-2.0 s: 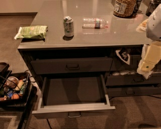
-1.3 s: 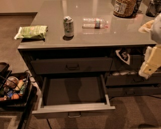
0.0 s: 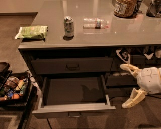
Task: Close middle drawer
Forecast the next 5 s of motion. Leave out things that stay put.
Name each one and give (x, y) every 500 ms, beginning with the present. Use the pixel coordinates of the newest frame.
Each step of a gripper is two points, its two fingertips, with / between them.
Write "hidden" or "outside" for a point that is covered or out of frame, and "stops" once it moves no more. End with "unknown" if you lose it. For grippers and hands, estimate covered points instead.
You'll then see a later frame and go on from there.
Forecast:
robot gripper: (120, 66)/(123, 106) (120, 66)/(122, 106) (118, 74)/(119, 114) (116, 88)/(115, 125) (114, 94)/(113, 128) (110, 99)/(110, 128) (105, 109)/(104, 128) (99, 115)/(98, 128) (97, 118)/(96, 128) (94, 122)/(93, 128) (93, 127)/(93, 128)

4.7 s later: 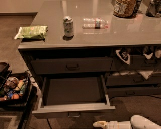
dark gray drawer with metal handle: (74, 97) (74, 97) (74, 97) (74, 97) (74, 97) (74, 97) (74, 97) (74, 96) (74, 94) (74, 91) (74, 87)
robot gripper: (93, 125)/(93, 128) (94, 128)/(93, 128) (94, 126)/(93, 126) (94, 121)/(93, 122) (94, 118)/(93, 119) (93, 117)/(93, 119) (93, 120)/(93, 121) (92, 116)/(91, 117) (91, 111)/(91, 112) (91, 107)/(90, 108) (90, 102)/(89, 104)

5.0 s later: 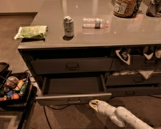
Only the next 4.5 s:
dark gray drawer with metal handle: (74, 87) (74, 85) (74, 83) (74, 81) (74, 80) (74, 77) (73, 75) stops
robot gripper: (90, 102)/(89, 104) (90, 98)/(90, 100) (90, 96)/(90, 97) (90, 94)/(89, 95) (89, 92)/(89, 94) (88, 89)/(88, 90) (88, 85)/(88, 87) (90, 87)/(89, 88) (95, 91)/(95, 93) (100, 95)/(100, 96)

